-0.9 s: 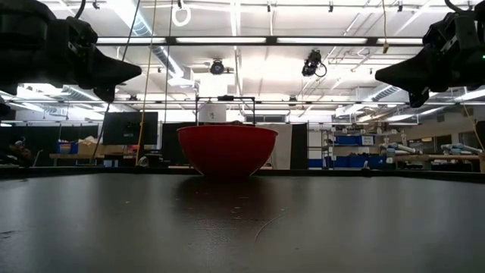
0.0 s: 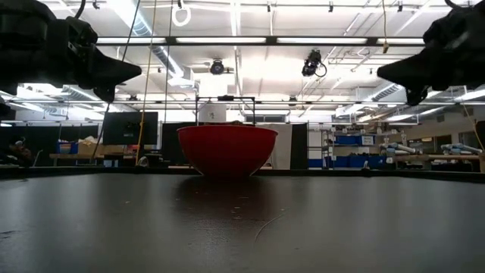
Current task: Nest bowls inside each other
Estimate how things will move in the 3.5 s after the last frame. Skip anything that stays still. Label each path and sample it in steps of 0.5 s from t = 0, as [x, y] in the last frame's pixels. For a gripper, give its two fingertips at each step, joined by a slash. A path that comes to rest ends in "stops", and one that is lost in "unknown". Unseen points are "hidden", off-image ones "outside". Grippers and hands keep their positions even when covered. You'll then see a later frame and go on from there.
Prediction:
right gripper: [378, 71]/[378, 74] [376, 74]/[376, 77] [386, 55]/[386, 58] [388, 62]/[388, 65] stops

